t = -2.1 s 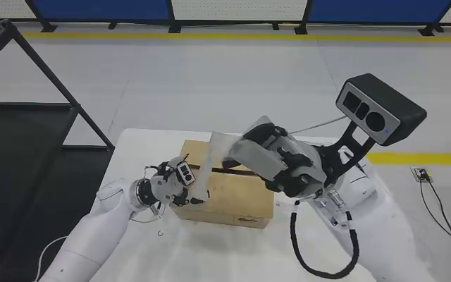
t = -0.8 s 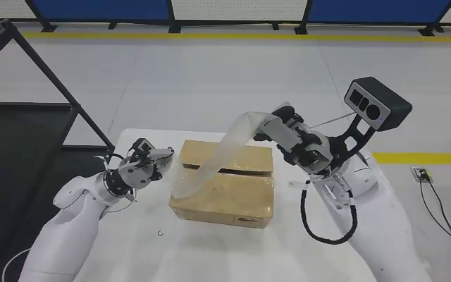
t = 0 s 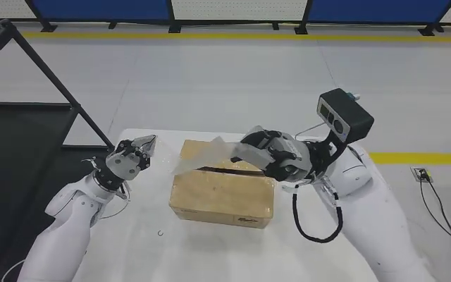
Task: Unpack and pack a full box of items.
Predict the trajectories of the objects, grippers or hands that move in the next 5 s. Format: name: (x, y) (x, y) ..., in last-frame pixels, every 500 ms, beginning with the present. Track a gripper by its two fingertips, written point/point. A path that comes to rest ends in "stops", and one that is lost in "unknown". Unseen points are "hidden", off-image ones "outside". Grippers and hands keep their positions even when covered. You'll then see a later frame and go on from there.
clear tape strip: (204, 155) (198, 155) (200, 154) (206, 153) (213, 152) (214, 154) (216, 154) (221, 154) (224, 153) (225, 152) (226, 150)
robot's left gripper: (157, 135)/(157, 135) (149, 137)/(148, 136) (149, 137)/(149, 137) (153, 147)/(152, 147) (160, 152)/(159, 152) (159, 152)/(159, 152) (158, 153)/(158, 152) (164, 152)/(163, 152) (165, 154)/(165, 154) (169, 157)/(168, 156) (176, 164)/(160, 153)
robot's right gripper: (235, 149)/(234, 148) (233, 152)/(233, 151) (234, 151)/(234, 151) (241, 146)/(241, 146) (260, 139)/(260, 138) (258, 136)/(258, 136) (267, 136)/(267, 136) (274, 140)/(274, 140) (277, 143)/(277, 143) stops

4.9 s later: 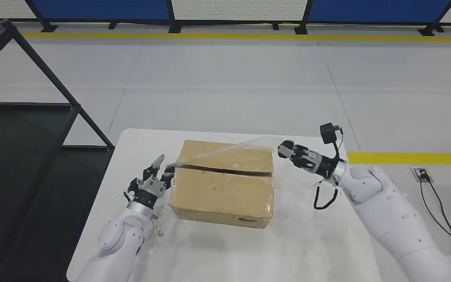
clear tape strip: (226, 151) (226, 151) (226, 155) (228, 157) (230, 159) (231, 160) (233, 161) (234, 161) (236, 161) (237, 164) (239, 167)
robot's left gripper: (176, 164)/(161, 153) (175, 166)/(159, 154) (174, 169)/(157, 157) (154, 163)/(136, 154) (161, 149)/(146, 139) (183, 158)/(174, 147) (186, 160)/(178, 149) (188, 160)/(182, 151) stops
robot's right gripper: (277, 147)/(277, 147) (278, 148)/(278, 148) (281, 150)/(282, 149) (281, 151)/(281, 151) (280, 151)/(280, 151) (280, 152)/(280, 152) (279, 154)/(279, 154) (280, 157)/(282, 151) (285, 163)/(290, 147) (293, 162)/(299, 142) (300, 175)/(297, 158)

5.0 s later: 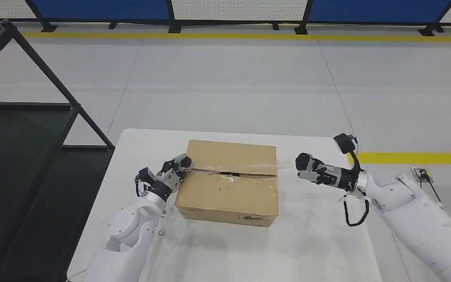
robot's right gripper: (300, 175)/(297, 158) (301, 160)/(303, 154) (293, 160)/(296, 164) (285, 160)/(289, 164) (283, 161)/(284, 162) (283, 164)/(283, 164) (285, 173)/(285, 173) (284, 173)/(284, 173) (284, 172)/(285, 171) (286, 168)/(288, 168) (296, 160)/(291, 156)

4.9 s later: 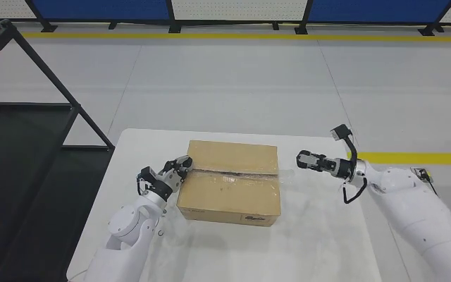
robot's right gripper: (300, 158)/(298, 158) (288, 170)/(281, 160) (282, 207)/(277, 187) (300, 220)/(298, 199) (292, 226)/(286, 201) (285, 224)/(276, 199) (289, 209)/(278, 189) (291, 199)/(280, 182) (284, 184)/(275, 168) (279, 187)/(274, 167) (270, 175)/(271, 164)

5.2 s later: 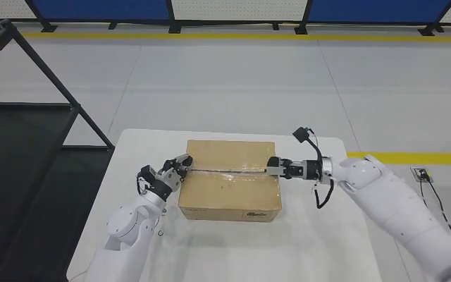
robot's left gripper: (189, 154)/(187, 152) (185, 153)/(175, 144) (163, 158)/(121, 141) (146, 166)/(98, 155) (143, 175)/(94, 166) (133, 183)/(81, 176) (128, 188)/(74, 182) (126, 190)/(71, 183) (137, 185)/(85, 174) (146, 180)/(98, 166) (152, 177)/(106, 163)
robot's right gripper: (266, 171)/(269, 164) (259, 166)/(263, 168) (250, 167)/(256, 169) (232, 166)/(242, 170) (213, 167)/(225, 172) (197, 162)/(212, 169) (179, 160)/(195, 168) (177, 159)/(194, 169) (201, 158)/(214, 167) (227, 153)/(234, 161) (256, 159)/(253, 162)

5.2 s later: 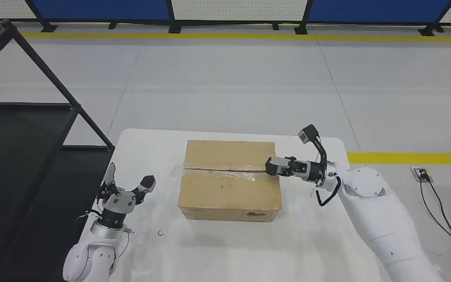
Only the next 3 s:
robot's left gripper: (155, 177)/(109, 163) (155, 174)/(110, 159) (157, 171)/(117, 155) (171, 169)/(136, 150) (181, 171)/(153, 150) (177, 170)/(146, 150) (144, 159)/(95, 151)
robot's right gripper: (270, 159)/(267, 164) (290, 159)/(282, 169) (284, 155)/(279, 168) (282, 157)/(278, 171) (281, 160)/(276, 173) (286, 155)/(279, 168) (320, 144)/(303, 149)

